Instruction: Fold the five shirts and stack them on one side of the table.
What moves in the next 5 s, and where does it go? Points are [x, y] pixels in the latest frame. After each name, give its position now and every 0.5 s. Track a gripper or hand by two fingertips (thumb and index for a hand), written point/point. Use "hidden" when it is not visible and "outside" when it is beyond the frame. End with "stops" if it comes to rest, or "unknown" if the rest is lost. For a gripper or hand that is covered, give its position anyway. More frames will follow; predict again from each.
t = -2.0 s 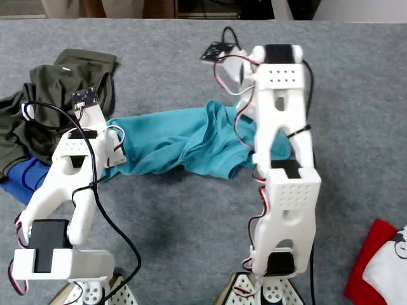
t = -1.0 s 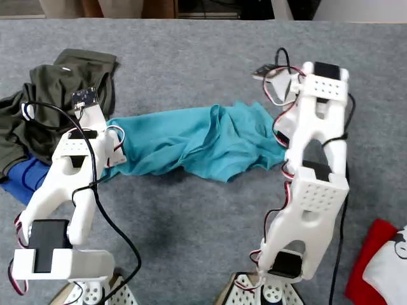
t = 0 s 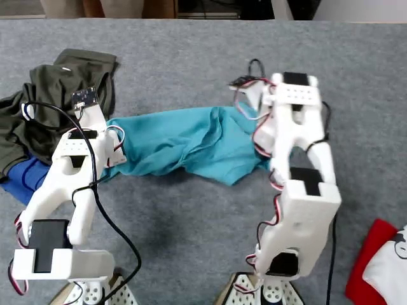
teal T-shirt: [201, 142] [206, 147] [205, 149] stops
right gripper: [267, 154]/[273, 151] [287, 184]/[293, 181] [283, 168]/[299, 159] [248, 144]/[264, 134] [237, 137]/[251, 129] [239, 143]/[249, 137] [240, 147]/[248, 142] [236, 144]/[245, 138] [232, 138]/[245, 132] [235, 138]/[247, 131] [240, 137]/[249, 130]

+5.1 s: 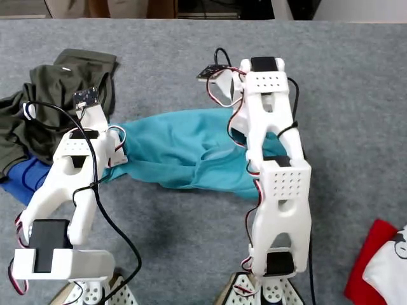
teal T-shirt: [205, 151] [206, 149] [205, 146] [215, 138] [213, 138] [213, 138] [213, 138] [213, 138] [212, 140] [210, 141] [208, 141]
left gripper: [112, 156]/[116, 156] [112, 156]/[116, 156] [105, 149]/[138, 144] [108, 159]/[138, 159] [127, 182]/[151, 196] [136, 174]/[154, 187] [136, 172]/[143, 177] [139, 170]/[144, 174] [129, 179]/[145, 194] [129, 185]/[143, 198] [130, 191]/[142, 202]
right gripper: [242, 136]/[250, 130] [247, 117]/[252, 113] [280, 105]/[286, 102] [300, 91]/[306, 87] [292, 90]/[297, 86] [290, 90]/[295, 86] [290, 90]/[295, 86] [290, 90]/[295, 86] [287, 93]/[292, 89] [280, 97]/[286, 93] [274, 102]/[279, 98]

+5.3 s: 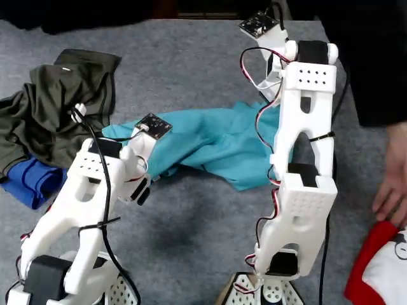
teal T-shirt: [207, 142] [207, 142] [207, 142] [207, 142] [207, 142] [207, 142] [207, 142] [207, 142] [208, 141] [211, 139] [219, 123]
white printed T-shirt: [398, 271] [368, 194] [356, 127] [353, 106] stops
red folded shirt: [383, 272] [353, 191] [335, 125] [333, 106] stops
left gripper: [130, 194]/[141, 205] [130, 193]/[141, 203] [130, 193]/[141, 203] [130, 193]/[141, 203] [130, 190]/[142, 200] [130, 190]/[148, 202] [129, 189]/[147, 199] [132, 185]/[145, 191] [137, 170]/[142, 173] [135, 148]/[140, 151] [126, 116]/[132, 119]
right gripper: [270, 104]/[275, 100] [270, 104]/[275, 100] [270, 104]/[275, 100] [270, 104]/[275, 100] [270, 104]/[275, 100] [270, 104]/[275, 100] [270, 104]/[275, 100] [270, 104]/[275, 100] [270, 103]/[275, 99] [270, 93]/[275, 90] [283, 64]/[289, 60]
human hand: [375, 210]/[380, 220] [363, 146]/[375, 144] [353, 91]/[365, 86] [352, 74]/[361, 68] [340, 64]/[359, 74] [261, 30]/[289, 39] outside outside outside outside outside

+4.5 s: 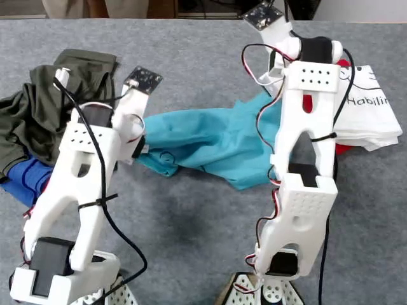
teal T-shirt: [211, 139] [219, 123] [224, 104] [212, 175] [199, 230] [205, 234] [211, 188] [208, 137] [203, 131] [202, 143] [203, 164]
left gripper: [135, 148]/[140, 151] [126, 116]/[132, 119] [97, 74]/[104, 75] [28, 111]/[31, 113] [0, 160]/[5, 161] [8, 172]/[19, 175] [36, 130]/[47, 133] [68, 80]/[77, 80] [83, 62]/[90, 61] [93, 75]/[100, 75] [104, 127]/[110, 129]
right gripper: [270, 93]/[275, 90] [283, 64]/[289, 60] [326, 25]/[334, 22] [384, 157]/[386, 154] outside [406, 197]/[406, 194] [374, 119]/[378, 115] [324, 13]/[333, 8] [292, 6]/[300, 3] [278, 42]/[285, 38] [274, 112]/[280, 108]

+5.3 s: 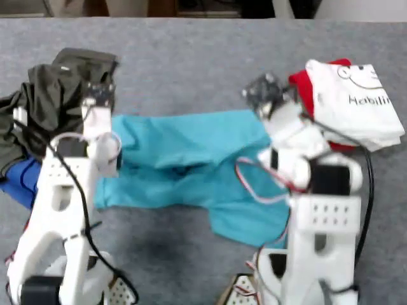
teal T-shirt: [203, 169] [204, 173] [205, 177] stops
left gripper: [111, 161]/[116, 163] [108, 176]/[114, 177] [106, 188]/[112, 189] [106, 189]/[112, 190] [106, 189]/[112, 191] [106, 191]/[112, 193] [106, 196]/[112, 197] [106, 200]/[112, 201] [106, 200]/[112, 201] [106, 200]/[113, 201] [93, 180]/[116, 184]
right gripper: [271, 154]/[277, 150] [269, 188]/[275, 184] [268, 215]/[273, 210] [268, 215]/[273, 210] [268, 215]/[273, 210] [268, 217]/[273, 212] [268, 222]/[273, 217] [268, 228]/[272, 223] [268, 228]/[272, 223] [268, 228]/[273, 223] [265, 232]/[280, 215]

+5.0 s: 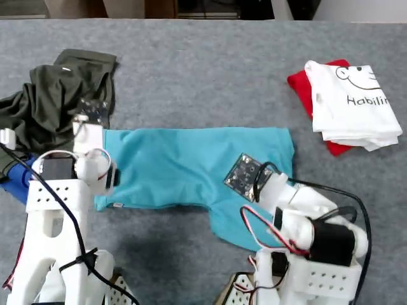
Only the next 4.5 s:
teal T-shirt: [205, 179] [205, 179] [205, 179] [202, 178] [201, 177] [201, 177] [201, 177] [200, 175] [200, 174] [197, 169]
left gripper: [93, 180]/[116, 184] [90, 146]/[113, 144] [95, 144]/[115, 140] [91, 139]/[111, 135] [95, 161]/[115, 161] [101, 189]/[119, 191] [103, 197]/[120, 198] stops
right gripper: [265, 232]/[280, 215] [273, 175]/[292, 160] [264, 156]/[282, 142] [268, 147]/[286, 134] [275, 160]/[293, 147] [262, 205]/[273, 188] [247, 229]/[254, 211] [241, 230]/[246, 218] [235, 232]/[238, 225] [241, 206]/[244, 201]

